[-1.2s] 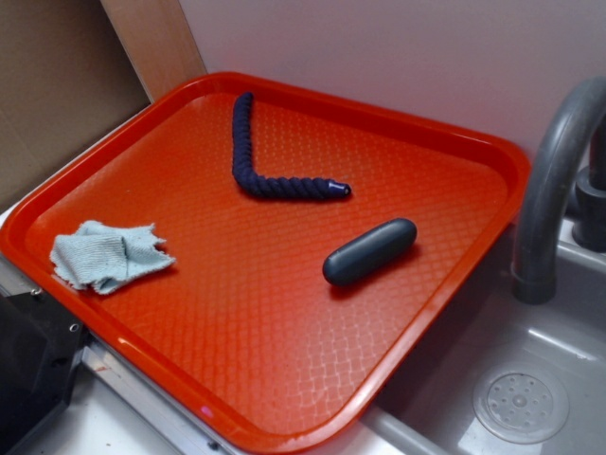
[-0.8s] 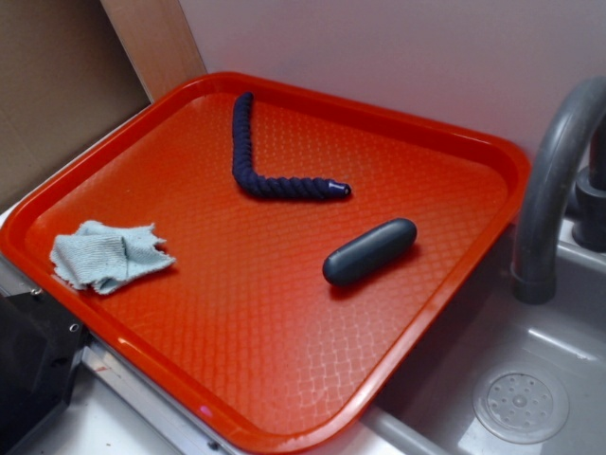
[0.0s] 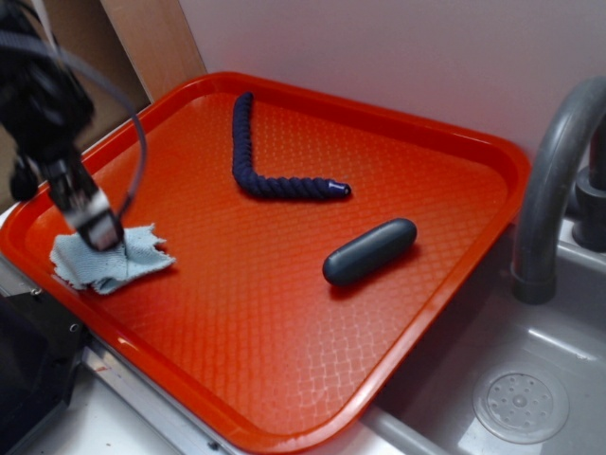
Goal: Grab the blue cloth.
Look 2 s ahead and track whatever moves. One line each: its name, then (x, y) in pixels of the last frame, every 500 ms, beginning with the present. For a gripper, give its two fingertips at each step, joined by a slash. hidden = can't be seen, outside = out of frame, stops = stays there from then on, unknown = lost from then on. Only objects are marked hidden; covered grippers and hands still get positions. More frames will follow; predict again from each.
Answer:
light blue cloth: (109, 256) (110, 255) (107, 249) (94, 235) (80, 223)
robot's right gripper: (84, 177)/(114, 212) (128, 227)/(142, 278) (135, 222)/(149, 265) (121, 216)/(132, 236) (113, 201)/(121, 212)

